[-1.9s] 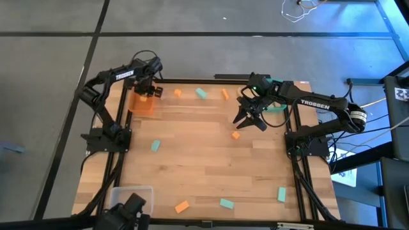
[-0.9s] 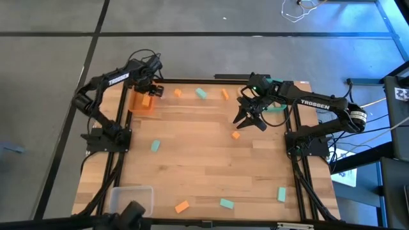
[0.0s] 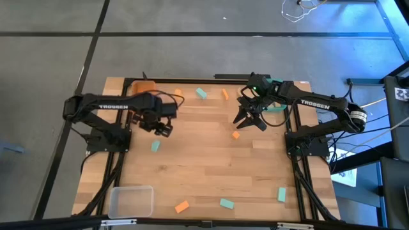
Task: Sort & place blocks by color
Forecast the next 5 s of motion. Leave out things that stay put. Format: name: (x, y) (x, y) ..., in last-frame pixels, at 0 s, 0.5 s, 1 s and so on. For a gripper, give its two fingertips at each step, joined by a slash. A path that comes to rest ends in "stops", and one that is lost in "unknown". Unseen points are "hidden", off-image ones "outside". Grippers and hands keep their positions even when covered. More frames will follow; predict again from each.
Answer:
robot's left gripper: (151, 132)/(157, 134) (151, 139)/(157, 141) (151, 139)/(157, 142) (155, 147)/(161, 149) (152, 144)/(158, 147) (150, 143)/(156, 146) (154, 143)/(160, 145) (155, 144)/(159, 146) (158, 152)/(161, 156) (144, 176)/(146, 181) (136, 201)/(139, 206)

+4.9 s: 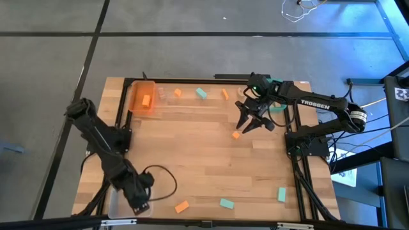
robot's left gripper: (136, 199)/(139, 204) (139, 200)/(142, 205) (140, 197)/(144, 204) (151, 170)/(156, 176) (158, 145)/(163, 150) (161, 130)/(167, 135) (161, 123)/(166, 128) stops
robot's right gripper: (242, 133)/(237, 129) (242, 133)/(236, 129) (242, 133)/(236, 129) (242, 133)/(236, 129) (239, 134)/(235, 130) (234, 125)/(236, 122) (239, 132)/(242, 128) (239, 136)/(243, 132) (237, 139)/(240, 135) (235, 138)/(238, 133) (233, 137)/(236, 133)

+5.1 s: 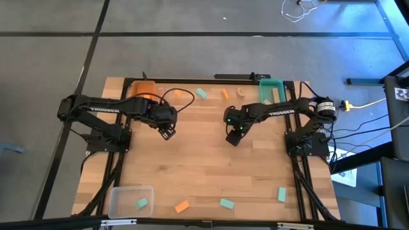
robot's left gripper: (162, 121)/(167, 127) (162, 121)/(167, 127) (162, 121)/(167, 127) (162, 121)/(167, 127) (162, 121)/(167, 127) (162, 121)/(167, 127) (162, 121)/(167, 127) (162, 121)/(167, 127) (162, 121)/(167, 127) (163, 120)/(167, 126) (179, 114)/(178, 122)
robot's right gripper: (233, 137)/(236, 132) (230, 133)/(233, 129) (229, 133)/(232, 128) (231, 134)/(234, 129) (231, 133)/(234, 129) (231, 131)/(234, 127) (230, 132)/(234, 127) (231, 135)/(235, 130) (229, 134)/(232, 130) (219, 129)/(221, 125) (205, 128)/(204, 124)

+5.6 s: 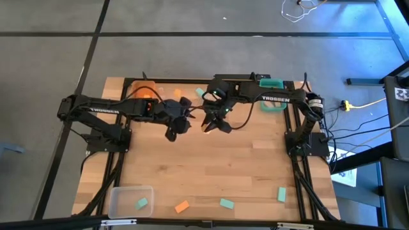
orange cube: (206, 128) (204, 128) (204, 128) (203, 128) (203, 128) (203, 129) (203, 129) (201, 130) (194, 121) hidden hidden
robot's left gripper: (195, 118)/(192, 126) (202, 121)/(198, 128) (203, 125)/(198, 132) (206, 124)/(202, 131) (207, 124)/(202, 131) (208, 127)/(204, 134) (208, 127)/(205, 132) (204, 128)/(201, 133) (197, 119)/(196, 125) (177, 92)/(179, 98) (147, 85)/(151, 88)
robot's right gripper: (205, 132)/(202, 128) (202, 129)/(200, 125) (202, 129)/(200, 126) (203, 130)/(200, 126) (203, 130)/(200, 126) (202, 130)/(200, 126) (202, 130)/(200, 126) (203, 128)/(200, 122) (215, 114)/(215, 107) (226, 105)/(228, 98) (225, 105)/(228, 98)

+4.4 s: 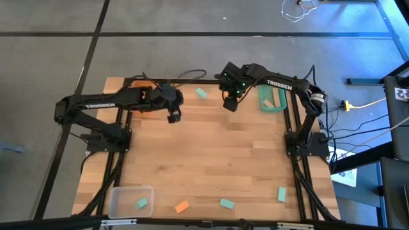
robot's left gripper: (181, 96)/(182, 102) (150, 84)/(154, 88) (139, 96)/(143, 98) (141, 100)/(146, 102) (147, 98)/(153, 100) (158, 91)/(164, 94) (164, 97)/(169, 102) stops
robot's right gripper: (226, 105)/(228, 98) (225, 105)/(228, 98) (224, 104)/(227, 97) (224, 104)/(226, 97) (222, 106)/(225, 99) (220, 106)/(223, 100) (229, 91)/(237, 88) (235, 92)/(243, 89) (236, 98)/(242, 95) (241, 98)/(243, 97) (252, 90)/(254, 88)

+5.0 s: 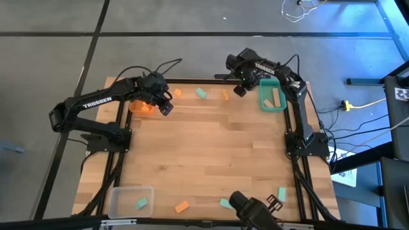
robot's left gripper: (165, 100)/(170, 104) (165, 99)/(169, 103) (165, 99)/(169, 103) (165, 99)/(169, 103) (166, 101)/(170, 106) (170, 126)/(171, 132) (169, 104)/(175, 109) (174, 87)/(180, 87) (175, 91)/(181, 92) stops
robot's right gripper: (252, 90)/(254, 88) (265, 89)/(268, 87) (268, 94)/(271, 93) (267, 95)/(272, 93) (261, 88)/(266, 86) (250, 96)/(253, 92) (247, 101)/(250, 96) (244, 99)/(246, 94) (243, 98)/(246, 93) (241, 96)/(243, 91) (239, 94)/(242, 89)

